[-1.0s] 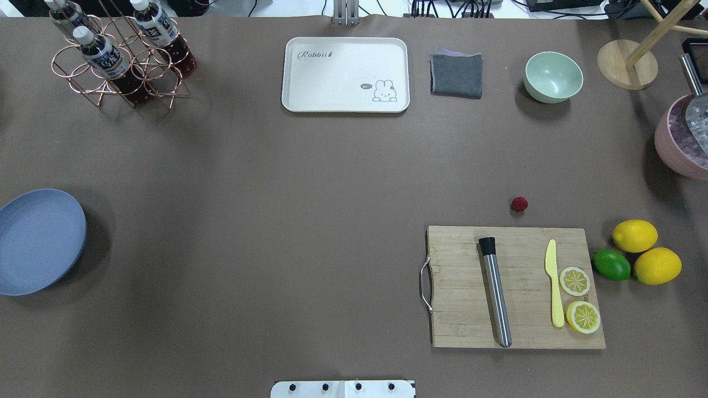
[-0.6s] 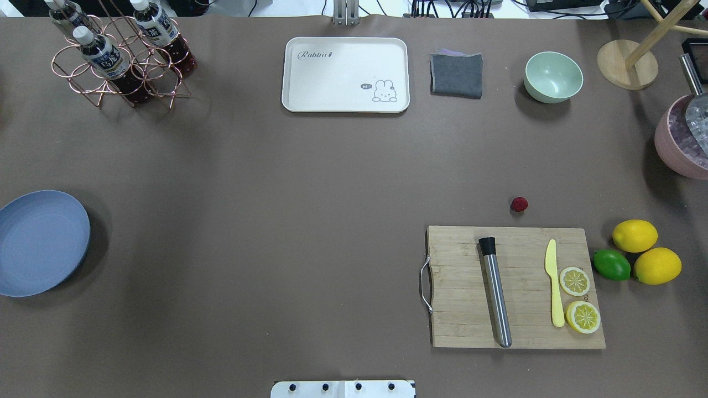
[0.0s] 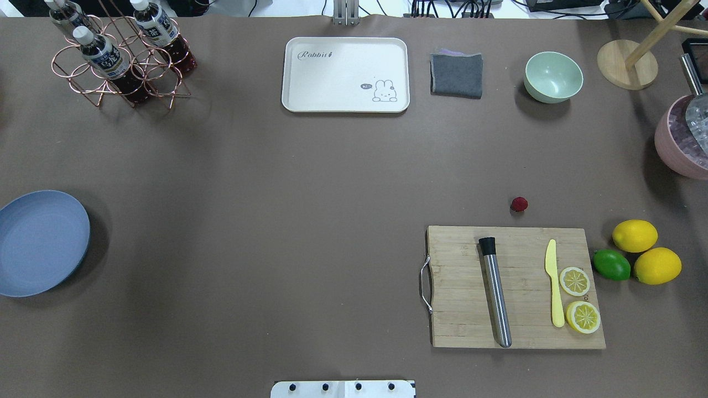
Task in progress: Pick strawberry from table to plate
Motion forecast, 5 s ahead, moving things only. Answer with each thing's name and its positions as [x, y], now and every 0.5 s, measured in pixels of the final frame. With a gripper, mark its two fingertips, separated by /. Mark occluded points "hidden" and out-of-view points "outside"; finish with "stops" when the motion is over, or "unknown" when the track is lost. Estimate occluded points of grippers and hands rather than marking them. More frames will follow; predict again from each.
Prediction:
blue plate: [33, 243] [33, 243] [33, 243] [33, 243] [33, 243] [33, 243] [33, 243] [34, 244] [47, 240] [121, 208] [223, 175]
robot's left gripper: outside outside outside outside outside outside outside/[4, 214] outside/[9, 222] [9, 224]/[11, 225] [70, 194]/[71, 194] [183, 181]/[184, 181]
robot's right gripper: outside outside outside outside outside outside [697, 159]/outside [696, 158]/outside [690, 154]/outside [633, 143]/[670, 142] [551, 149]/[589, 150]

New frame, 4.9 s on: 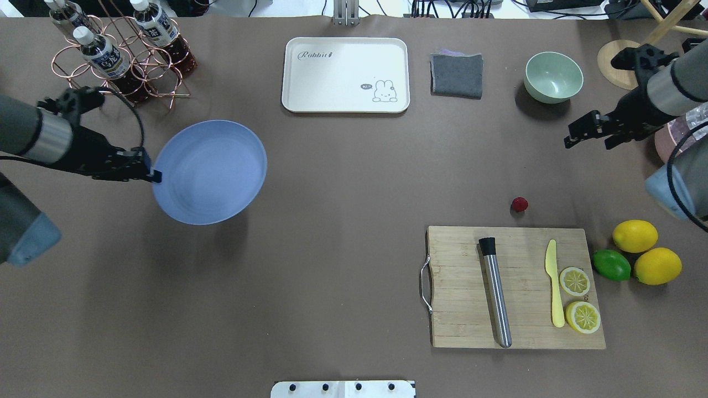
blue plate: [209, 172] [262, 184] [315, 196] [344, 203] stops
red strawberry: [519, 205] [519, 205] [519, 205] [519, 205] [516, 205] [458, 196] [392, 199] [350, 206] [337, 210] stops
robot's left gripper: [156, 179]/[158, 178] [254, 198]/[256, 197] [287, 212]/[289, 211] [293, 213]/[295, 212] [287, 214]/[305, 207] [257, 202]/[292, 190] [198, 176]/[232, 170] [159, 178]/[190, 172] [91, 150]/[123, 146] outside/[16, 121] outside
robot's right gripper: [569, 145]/[607, 146] [512, 166]/[550, 167] [492, 187]/[530, 188] [494, 201]/[530, 200] [499, 205]/[525, 204] [462, 193]/[476, 193] [368, 200]/[383, 202] [339, 207]/[353, 209] [328, 196]/[364, 201] [434, 135]/[475, 143] [653, 128]/[692, 123]

